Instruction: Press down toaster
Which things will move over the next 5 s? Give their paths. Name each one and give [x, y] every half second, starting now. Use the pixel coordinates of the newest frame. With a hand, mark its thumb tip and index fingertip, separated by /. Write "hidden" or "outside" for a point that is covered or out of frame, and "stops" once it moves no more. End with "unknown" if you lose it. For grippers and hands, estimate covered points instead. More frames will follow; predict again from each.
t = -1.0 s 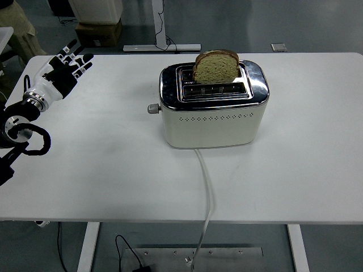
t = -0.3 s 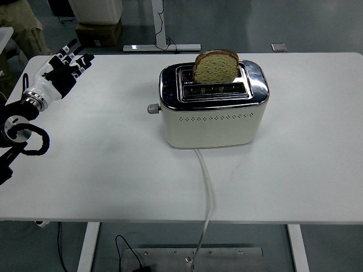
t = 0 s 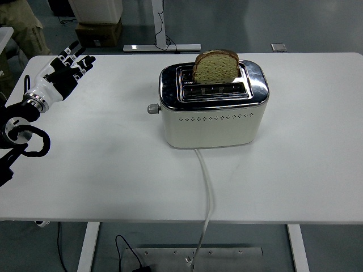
black and white robot hand: [92, 66]/[78, 42] [92, 65]/[78, 41] [102, 59]/[88, 36] [94, 42]/[83, 13] [109, 82]/[117, 37] [110, 125]/[133, 74] [104, 144]/[133, 96] [111, 147]/[139, 104] [120, 149]/[149, 106] [122, 150]/[150, 107] [123, 154]/[150, 112]

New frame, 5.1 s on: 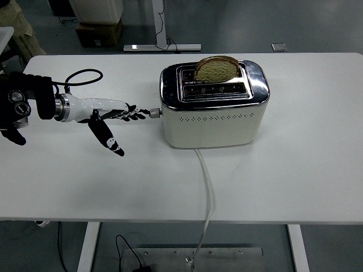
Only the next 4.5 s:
black and white robot hand: [123, 155]/[150, 113] [126, 157]/[152, 116] [129, 159]/[154, 118] [128, 164]/[153, 123] [122, 168]/[145, 127] [109, 151]/[130, 109] [119, 102]/[135, 55] [137, 63]/[147, 13] outside [96, 24]/[78, 0]

